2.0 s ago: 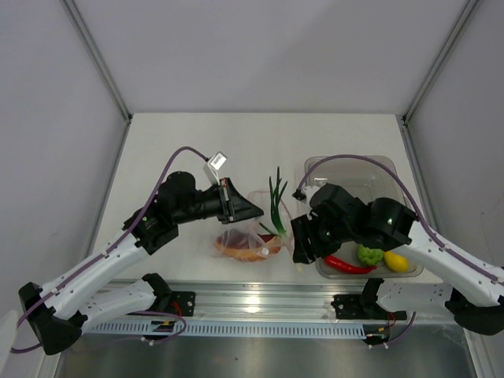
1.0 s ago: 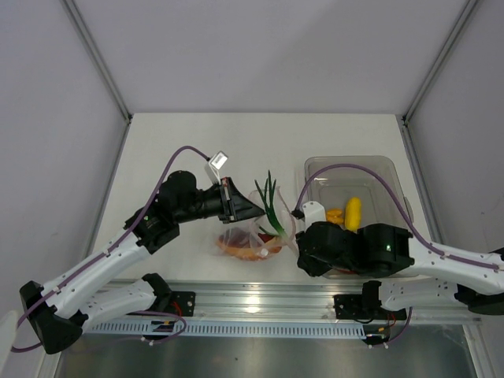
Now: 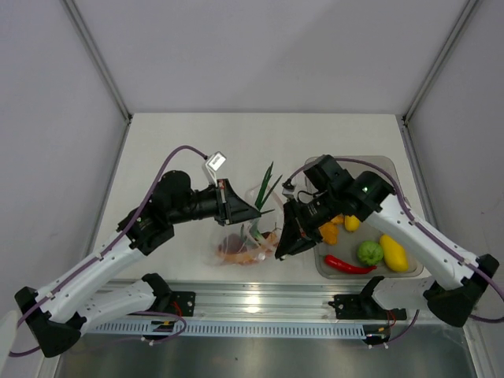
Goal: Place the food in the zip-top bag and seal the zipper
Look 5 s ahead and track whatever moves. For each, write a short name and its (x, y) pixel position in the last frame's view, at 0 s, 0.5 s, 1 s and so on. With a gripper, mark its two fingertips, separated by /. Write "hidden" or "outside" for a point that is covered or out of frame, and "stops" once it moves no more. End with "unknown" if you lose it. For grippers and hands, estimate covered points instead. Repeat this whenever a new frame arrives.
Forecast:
clear zip-top bag: (249, 230) (250, 224) (250, 214) (245, 219) (239, 224) (238, 230) (243, 236) stops
green onion: (261, 208) (249, 197) (245, 197) (243, 200) (240, 205) (239, 211) (239, 216) (239, 218) stops
red meat slice with orange rind: (247, 247) (250, 239) (248, 231) (242, 236) (236, 242) (235, 249) (240, 257) (239, 260) stops
robot's left gripper: (260, 213)/(260, 213) (263, 216)/(263, 216) (263, 217)/(263, 217) (255, 214)/(255, 214) (259, 217)/(259, 217) (260, 221)/(260, 221) (259, 220)/(259, 220) (257, 224)/(257, 224) stops
robot's right gripper: (277, 256)/(279, 257) (273, 233)/(275, 234) (274, 211)/(276, 212) (275, 240)/(277, 240) (270, 240)/(272, 240) (258, 226)/(269, 226) (274, 203)/(300, 199) (331, 202)/(361, 207) (326, 230)/(348, 239) (324, 233)/(342, 245) (324, 231)/(339, 242)

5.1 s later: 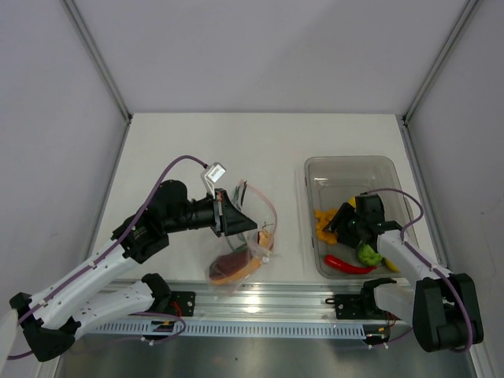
orange ginger root: (328, 224) (329, 223) (330, 223) (328, 224) (328, 224) (328, 224) (328, 224) (328, 224) (328, 224) (330, 221) (336, 218)
robot's right gripper: (325, 229)/(337, 238) (324, 230)/(334, 237) (333, 230)/(337, 233) (340, 214)/(340, 214) (309, 214)/(309, 214) (297, 226)/(298, 225) (328, 228)/(345, 236) (324, 231)/(340, 242) (322, 230)/(335, 241) (326, 232)/(330, 236) (334, 229)/(337, 230)

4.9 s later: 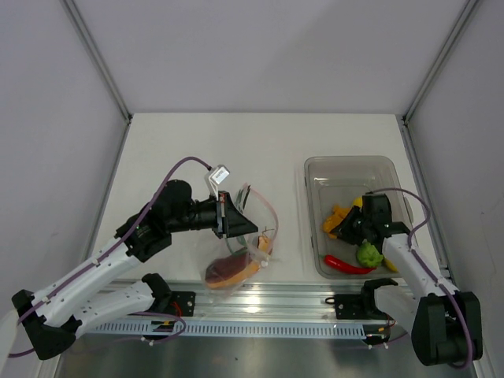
red meat slice with orange rind: (235, 266) (234, 267) (234, 267) (233, 267) (231, 268) (231, 269) (235, 267) (237, 267) (244, 258) (242, 257) (239, 255)
orange ginger root: (337, 221) (330, 188) (278, 207) (270, 215) (264, 224) (259, 234) (260, 229) (261, 229) (258, 224) (252, 222) hidden
robot's left gripper: (257, 228)/(257, 228) (259, 228)/(259, 228) (259, 227)/(259, 227) (257, 229)/(257, 229) (256, 229)/(256, 229) (256, 232)/(256, 232) (256, 230)/(256, 230) (255, 230)/(255, 230) (254, 230)/(254, 230) (230, 219)/(230, 219) (230, 212)/(230, 212)
robot's right gripper: (332, 232)/(335, 234) (326, 205)/(329, 207) (282, 233)/(286, 232) (280, 233)/(284, 231) (277, 239)/(280, 237) (264, 244)/(280, 231) (285, 231)/(297, 225) (273, 219)/(282, 216) (272, 218)/(272, 218) (261, 200)/(261, 200) (252, 199)/(252, 199)

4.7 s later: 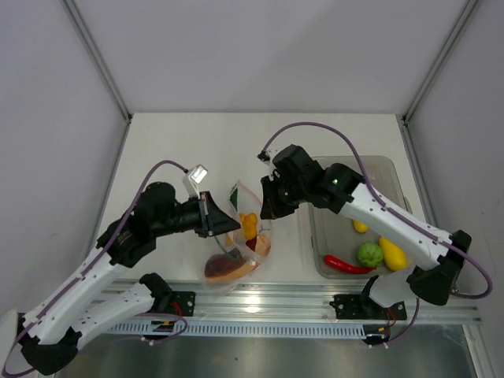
clear zip-top bag: (239, 239) (240, 228) (238, 225) (234, 228) (228, 238) (240, 232) (242, 235) (242, 237) stops
green onion: (232, 225) (228, 220) (225, 224) (221, 237) (219, 258) (225, 244) (226, 249) (227, 256) stops
red meat slice with orange rind: (235, 262) (244, 248) (245, 244) (239, 247) (232, 260) (240, 254) (242, 257) (242, 260) stops
orange ginger root: (249, 225) hidden hidden hidden (200, 255) (218, 248) (219, 255) (217, 262) stops
slim yellow squash: (360, 216) (360, 216) (360, 216) (360, 216) (360, 216) (360, 216) (360, 216) (360, 216) (358, 212) (346, 195) (292, 202)
robot's left gripper: (239, 224)/(239, 224) (231, 215)/(231, 215) (230, 217)/(230, 217) (221, 216)/(221, 216) (224, 215)/(224, 215) (226, 213)/(226, 213) (229, 218)/(229, 218) (234, 220)/(234, 220) stops
robot's right gripper: (262, 216)/(262, 216) (259, 197)/(259, 197) (257, 204)/(257, 204) (263, 207)/(263, 207) (262, 215)/(277, 208) (310, 194)/(328, 196) (344, 202)/(366, 212) (351, 210)/(373, 222) (348, 216)/(365, 225) (350, 207)/(359, 212) (291, 203)/(299, 200)

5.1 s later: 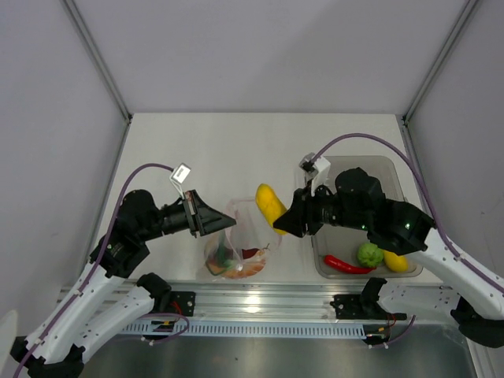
slim yellow squash: (272, 209) (247, 224) (248, 235) (233, 242) (233, 242) (234, 244) (234, 245) (233, 244) stops
red chili pepper: (348, 265) (348, 265) (348, 265) (348, 265) (348, 265) (348, 265) (348, 265) (348, 266) (348, 269) (348, 262) (343, 246)
round green fruit: (369, 254) (369, 254) (369, 254) (369, 254) (369, 254) (369, 254) (369, 254) (371, 254) (372, 256) (360, 236) (322, 181)
robot's right gripper: (276, 222)/(283, 216) (252, 237)/(260, 229) (243, 239)/(260, 221) (247, 226)/(271, 207) (321, 177)/(351, 187) (355, 196)/(377, 219) (343, 231)/(355, 258) (336, 246)/(348, 272) (334, 250)/(343, 274) (335, 257)/(339, 269) (332, 243)/(334, 251)

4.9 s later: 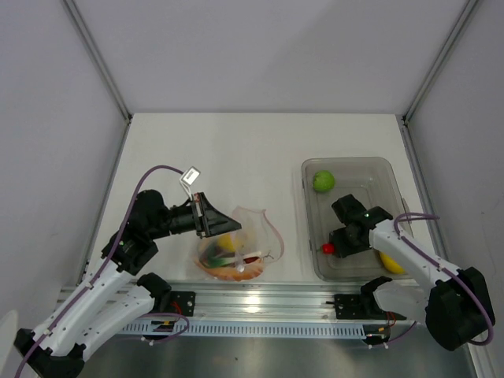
clear zip-top bag: (240, 245) (236, 244) (235, 244) (240, 240) (247, 237) (255, 236) (255, 238) (255, 239) (254, 241) (252, 242) (250, 242)
green onion: (229, 259) (226, 258) (225, 257) (232, 254) (240, 254) (247, 257) (248, 257) (247, 257) (245, 257) stops
red meat slice with orange rind: (233, 266) (229, 265) (229, 264) (238, 261) (248, 260) (258, 260) (256, 262) (254, 263) (250, 264) (247, 264) (245, 264)
orange ginger root: (209, 257) (206, 255) (205, 254) (217, 247) (227, 245) (236, 246) (234, 246) (232, 246) (230, 243) (227, 243) (224, 243)
slim yellow squash: (230, 243) (226, 241) (225, 240) (235, 237) (245, 237) (255, 239) (255, 240) (254, 240) (250, 243) (246, 244) (242, 244)
red chili pepper: (343, 249) (342, 225) (318, 198) (283, 205) (261, 223) (245, 243) (240, 243) (237, 243) (236, 243) (234, 243) (231, 242)
robot's left gripper: (240, 224)/(240, 224) (238, 225)/(238, 225) (237, 222)/(237, 222) (240, 215)/(240, 215) (241, 214)/(241, 214) (242, 212)/(242, 212) (242, 213)/(242, 213) (244, 214)/(244, 214) (250, 218)/(250, 218) (252, 221)/(252, 221) (252, 222)/(252, 222)
robot's right gripper: (332, 245)/(334, 253) (336, 219)/(341, 226) (313, 201)/(320, 202) (270, 227)/(274, 221) (255, 219)/(260, 212) (245, 223)/(264, 201) (274, 191)/(304, 184) (364, 165)/(391, 185) (379, 205)/(396, 230) (394, 218)/(401, 247) (396, 241)/(400, 268)

